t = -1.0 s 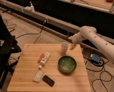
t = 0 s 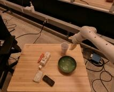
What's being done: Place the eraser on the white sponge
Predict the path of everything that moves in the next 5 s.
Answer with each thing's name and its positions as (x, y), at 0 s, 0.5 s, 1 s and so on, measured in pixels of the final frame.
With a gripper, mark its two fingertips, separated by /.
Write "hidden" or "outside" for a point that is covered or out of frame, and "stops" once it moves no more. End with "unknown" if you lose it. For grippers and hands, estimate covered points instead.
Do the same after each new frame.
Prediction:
robot's right gripper: (70, 50)/(69, 40) (70, 50)/(69, 40) (70, 50)/(69, 40) (69, 50)/(68, 40) (64, 55)/(60, 44) (57, 63)/(52, 52) (57, 63)/(51, 52) (56, 66)/(49, 55) (52, 75)/(44, 65) (52, 79)/(43, 69) (52, 80)/(43, 71)

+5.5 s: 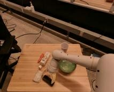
black eraser: (48, 81) (49, 80) (49, 80) (52, 79) (52, 76) (48, 67) (44, 64) (41, 66) (37, 71) (35, 76) (36, 76)
robot's right gripper: (51, 84)/(43, 75) (51, 86)/(42, 78) (50, 83)/(46, 79) (49, 77)/(49, 76) (49, 72)/(48, 71) (46, 66)/(46, 65) (44, 62)/(43, 61) (41, 64)/(41, 63) (37, 70)/(37, 69) (37, 75)/(34, 71) (41, 78)/(36, 68)

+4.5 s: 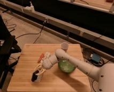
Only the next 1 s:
white sponge: (38, 77) (37, 77) (35, 79)
robot's right gripper: (37, 75)/(34, 71) (41, 78)/(36, 68) (43, 77)/(38, 67)

